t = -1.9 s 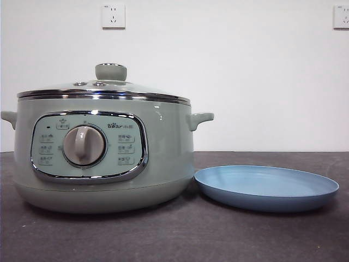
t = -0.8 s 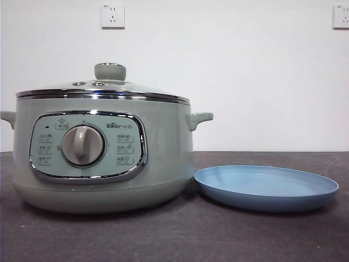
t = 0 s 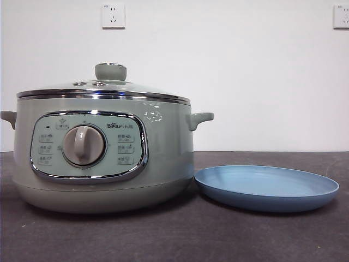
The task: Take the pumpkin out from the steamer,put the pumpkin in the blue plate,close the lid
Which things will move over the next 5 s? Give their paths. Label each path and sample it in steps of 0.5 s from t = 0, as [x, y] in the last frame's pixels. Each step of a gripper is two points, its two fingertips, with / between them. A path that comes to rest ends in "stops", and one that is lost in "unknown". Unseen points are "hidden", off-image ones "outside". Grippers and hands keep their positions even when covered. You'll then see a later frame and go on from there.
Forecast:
glass steamer lid with knob: [104, 88] [104, 88] [104, 88] [104, 88] [104, 88] [104, 88] [104, 88] [104, 82] [95, 23] hidden hidden
left gripper: outside [13, 3]/[35, 0] [7, 13]/[28, 0] [43, 24]/[71, 8] [81, 56]/[115, 43] [94, 77]/[131, 68] [99, 78]/[124, 74] [102, 70]/[124, 68] outside outside outside
right gripper: outside [317, 0]/[333, 2] [330, 0]/[345, 18] [329, 0]/[344, 22] [329, 0]/[344, 22] [330, 0]/[345, 23] [331, 0]/[346, 25] [332, 0]/[347, 26] [312, 0]/[332, 21] [231, 0]/[264, 27] [137, 14]/[183, 48]

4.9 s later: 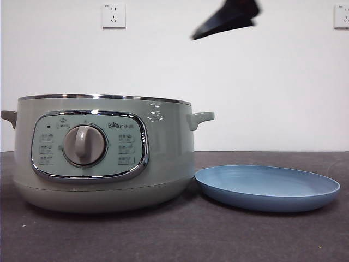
glass steamer lid with knob: hidden hidden hidden hidden hidden hidden hidden hidden hidden [79, 47] [106, 86]
orange-red toy pumpkin: hidden hidden hidden hidden [241, 42] [296, 81] [271, 152] [275, 173] stops
left gripper: outside outside outside outside outside outside outside outside outside [71, 28]/[95, 29] [102, 76]/[126, 74]
right gripper: [148, 0]/[193, 38] [93, 69]/[145, 84] [93, 114]/[141, 122] [120, 100]/[168, 102] [214, 40]/[265, 32] [267, 85]/[317, 70] [244, 152]/[291, 142] [245, 151]/[295, 146] [262, 68]/[306, 73] [292, 0]/[322, 10] outside

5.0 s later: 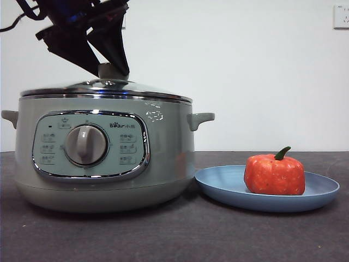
left gripper: [103, 78]/[127, 75] [102, 78]/[127, 76] [96, 83]/[127, 80] [59, 66]/[93, 59] outside outside outside outside outside outside outside
right gripper: outside outside outside [327, 0]/[345, 3] [305, 0]/[324, 3] [289, 0]/[306, 19] stops

